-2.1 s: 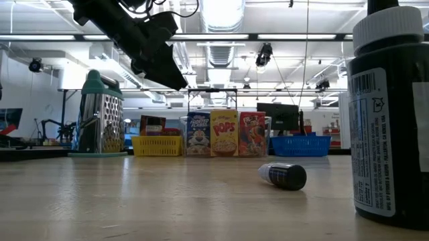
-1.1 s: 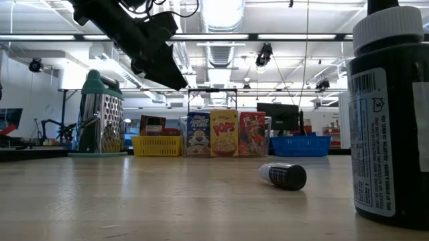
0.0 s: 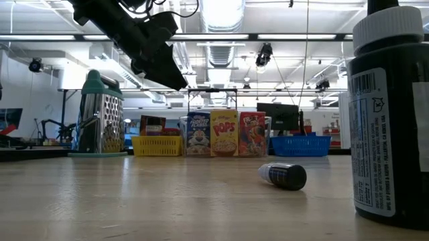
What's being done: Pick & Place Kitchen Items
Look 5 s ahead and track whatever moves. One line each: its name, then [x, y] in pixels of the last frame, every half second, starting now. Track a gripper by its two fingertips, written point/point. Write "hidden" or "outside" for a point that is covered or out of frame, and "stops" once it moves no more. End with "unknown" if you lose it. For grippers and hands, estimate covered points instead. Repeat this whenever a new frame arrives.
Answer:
small dark bottle with purple label: hidden hidden hidden hidden [311, 116] [288, 112] [282, 130] [283, 133] [283, 138] [283, 143] hidden
robot's right gripper: outside outside outside [379, 126]/[380, 126] [313, 123]/[315, 124] [285, 118]/[287, 118] [279, 134]/[280, 134] [277, 137]/[278, 137] [279, 142]/[280, 142] [279, 147]/[281, 147] [280, 148]/[281, 148]

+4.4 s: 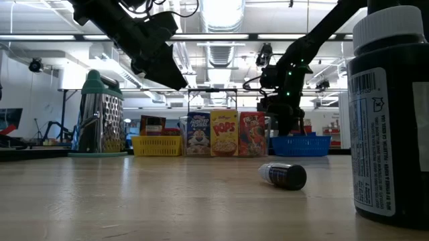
robot's right gripper: [279, 147]/[280, 147] [280, 148]/[282, 148] [280, 149]/[282, 148] [280, 148]/[282, 147] [283, 135]/[286, 134] [277, 104]/[278, 104] [275, 91]/[275, 91] [277, 79]/[277, 79] [300, 62]/[299, 63] [324, 56]/[324, 57] [367, 84]/[363, 85]

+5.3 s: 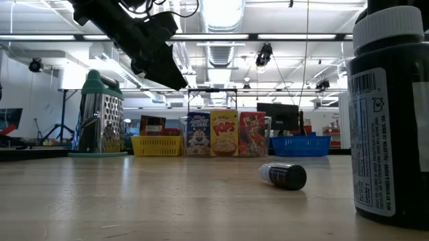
small dark bottle with green label: hidden hidden hidden hidden hidden hidden hidden hidden [299, 54] [295, 75] [290, 96]
robot's right gripper: [382, 82]/[373, 86] outside outside outside outside outside outside [330, 61]/[326, 63] [297, 66]/[297, 67] [290, 90]/[291, 90] [288, 105]/[289, 105]

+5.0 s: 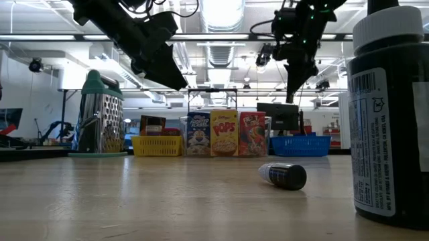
small dark bottle with green label: [290, 96] [291, 108] [291, 115] [288, 130] [284, 133] [283, 136] hidden hidden hidden hidden hidden
robot's right gripper: [288, 105]/[289, 105] [289, 114]/[290, 114] [287, 121]/[289, 121] [286, 136]/[288, 136] [282, 138]/[284, 138] [281, 148]/[283, 148] [279, 155]/[282, 155] [280, 153]/[284, 152] [290, 112]/[293, 113] [341, 69]/[342, 72] outside

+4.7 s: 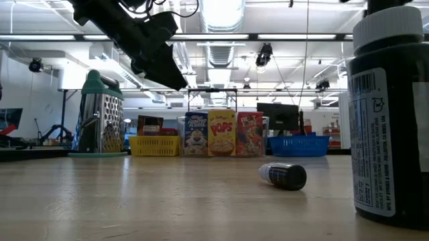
small orange-brown bottle: hidden hidden hidden hidden hidden hidden hidden hidden hidden [338, 42] [313, 61]
robot's right gripper: [368, 61]/[367, 65] outside outside outside outside outside outside outside outside [409, 71]/[402, 76] [300, 74]/[301, 76]

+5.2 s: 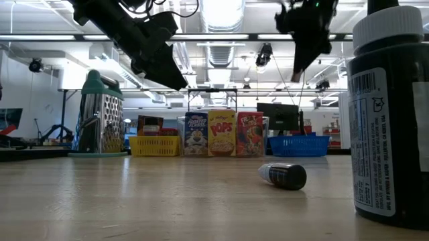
small orange-brown bottle: [297, 74] [295, 98] [293, 122] [288, 135] hidden hidden hidden hidden hidden hidden hidden
robot's right gripper: [294, 86]/[296, 87] [289, 114]/[291, 115] [289, 134]/[291, 134] [285, 142]/[287, 142] [286, 150]/[288, 149] [287, 158]/[289, 158] [285, 155]/[289, 154] [290, 134]/[293, 134] [288, 94]/[289, 94] [292, 60]/[292, 60] [330, 71]/[330, 71]

